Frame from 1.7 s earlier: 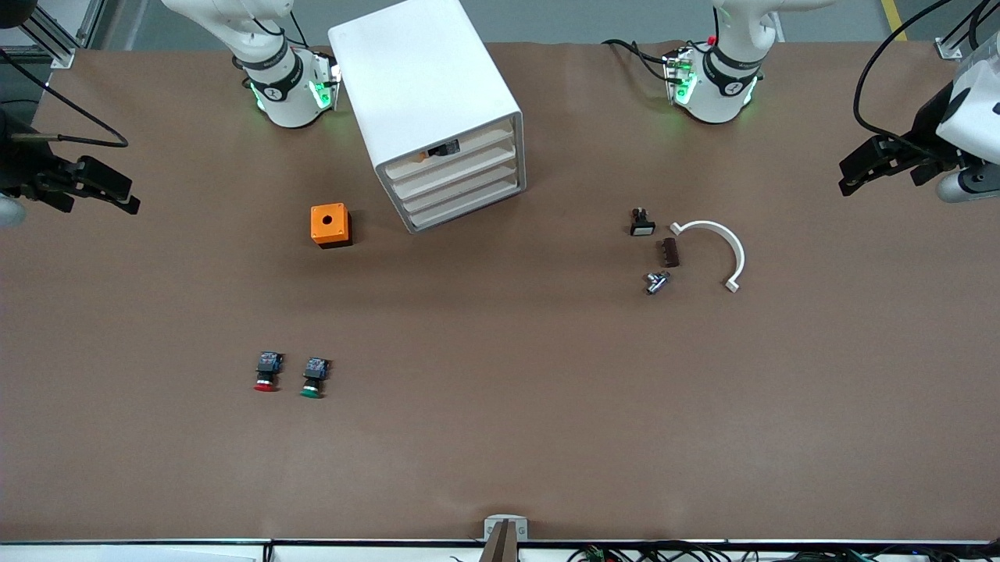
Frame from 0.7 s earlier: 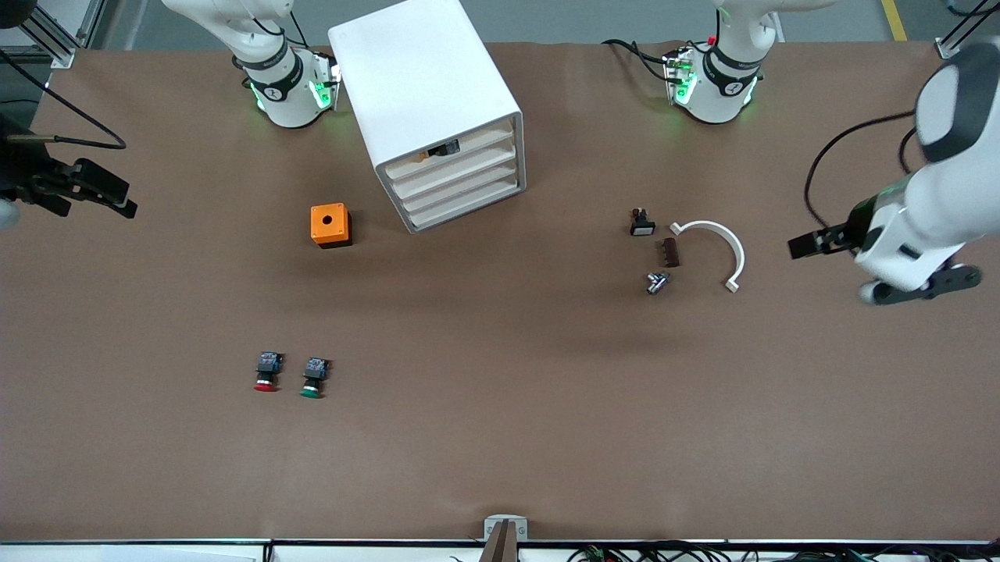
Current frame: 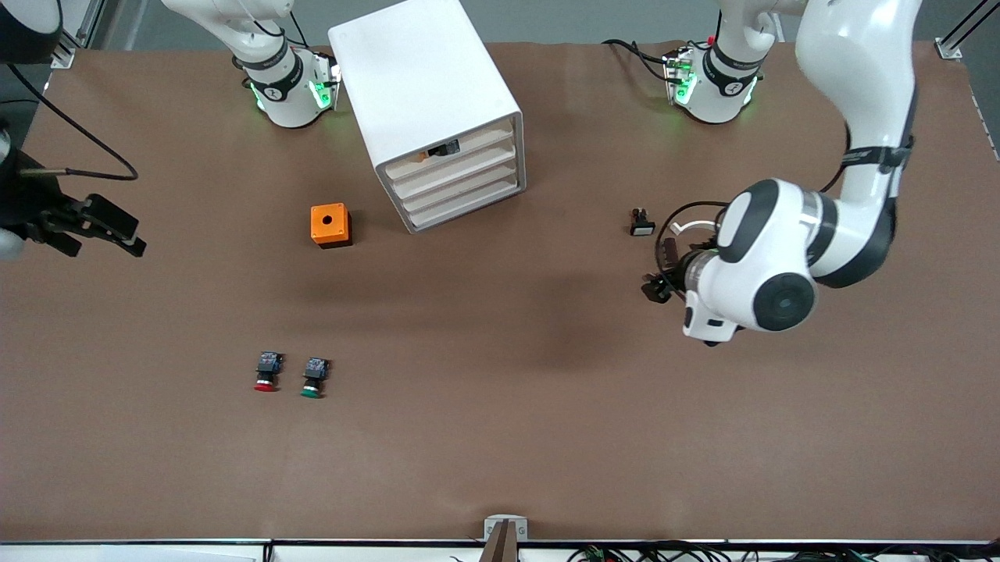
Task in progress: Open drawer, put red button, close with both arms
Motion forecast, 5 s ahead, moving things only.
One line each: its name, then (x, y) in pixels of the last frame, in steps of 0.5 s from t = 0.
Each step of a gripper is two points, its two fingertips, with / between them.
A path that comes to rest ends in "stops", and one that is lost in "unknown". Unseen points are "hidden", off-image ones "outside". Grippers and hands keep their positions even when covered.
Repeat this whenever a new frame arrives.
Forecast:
red push button: (269, 372) (269, 372) (269, 372) (269, 372) (269, 372) (263, 374) (253, 378) (250, 355) (285, 303) (345, 268) (421, 247)
white drawer: (436, 125) (436, 125) (436, 125) (436, 125) (436, 125) (437, 128) (439, 134) (461, 179) (467, 191) stops
robot's left gripper: (650, 277)/(689, 249) (583, 260)/(607, 222) (533, 237)/(539, 196) (499, 212)/(491, 179) (480, 192)/(469, 167) (470, 175)/(466, 161) (468, 173)/(467, 169) (496, 222)/(495, 218) (503, 235)/(502, 228) (537, 278)/(537, 243) (608, 316)/(612, 272)
robot's right gripper: (82, 253)/(142, 253) (159, 309)/(208, 310) (207, 341)/(248, 345) (235, 360)/(272, 365) (250, 358)/(284, 363) (259, 363)/(274, 365) (249, 366)/(265, 367) (245, 339)/(262, 342) (284, 282)/(300, 294) (348, 242)/(362, 259) (430, 227)/(440, 245)

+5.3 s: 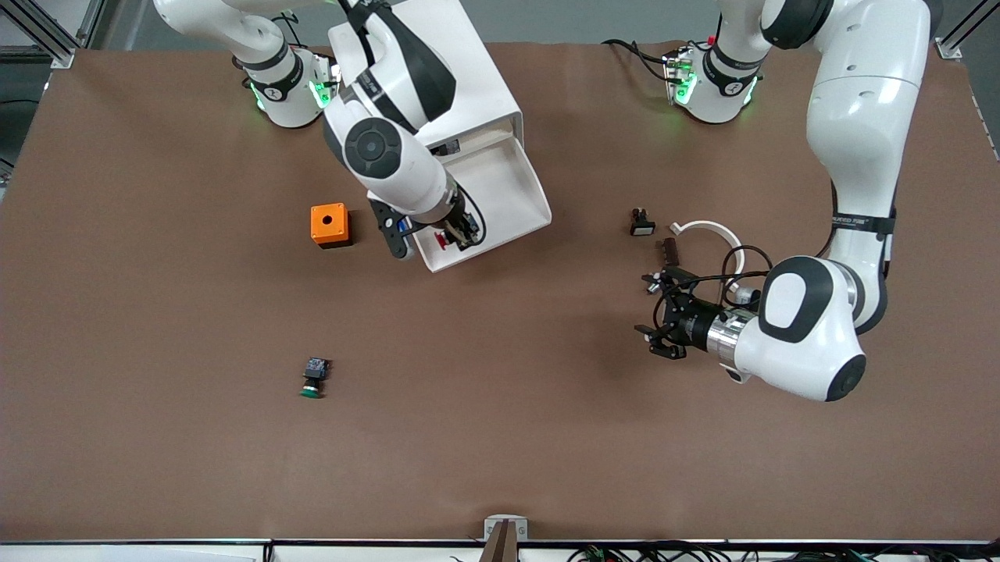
red push button: (456, 236) (468, 236) (470, 237) (470, 237) (470, 237) (467, 233) (456, 215) (447, 192) (442, 178) stops
white drawer: (467, 192) (467, 192) (467, 192) (467, 192) (467, 192) (464, 187) (454, 169) (445, 146) (439, 132) stops
robot's left gripper: (638, 324)/(645, 279) (680, 333)/(696, 288) (670, 339)/(698, 300) (610, 339)/(647, 314) (527, 299)/(568, 283) (494, 265)/(534, 247) (468, 232)/(507, 216) (450, 205)/(489, 189) (443, 189)/(481, 173) (467, 229)/(504, 208) (566, 310)/(602, 279)
robot's right gripper: (463, 217)/(471, 235) (478, 217)/(485, 234) (463, 220)/(477, 259) (373, 257)/(393, 298) (262, 262)/(294, 297) (171, 236)/(209, 264) (103, 200)/(157, 213) (92, 204)/(148, 215) (75, 209)/(136, 214) (63, 210)/(125, 214) (59, 211)/(121, 216)

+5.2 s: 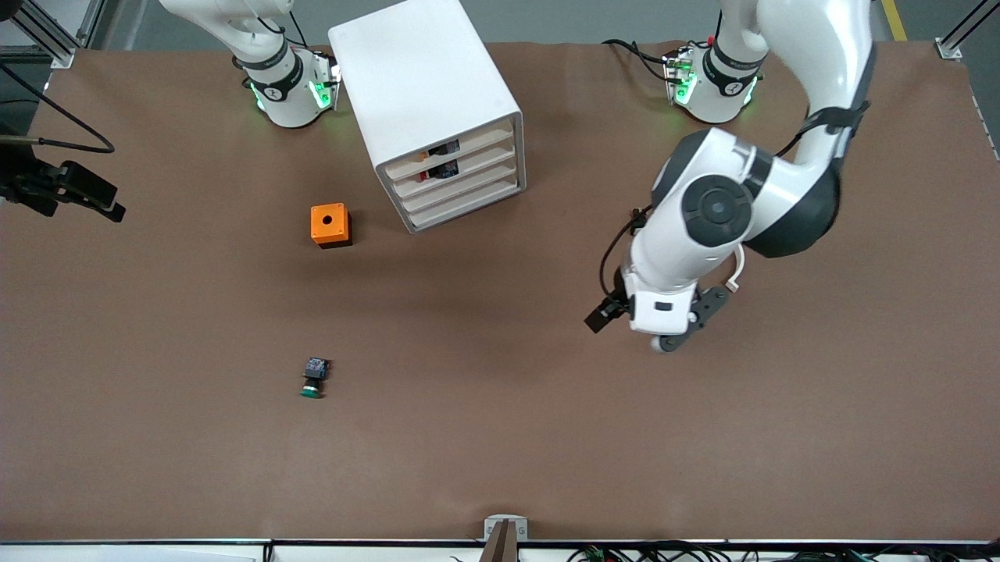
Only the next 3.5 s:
robot's left gripper: (596, 321)/(632, 288) (708, 304)/(751, 271) (816, 248)/(872, 223) (862, 199)/(929, 184) (857, 193)/(924, 181) (827, 194)/(892, 186) (834, 186)/(899, 177) (833, 186)/(898, 177)

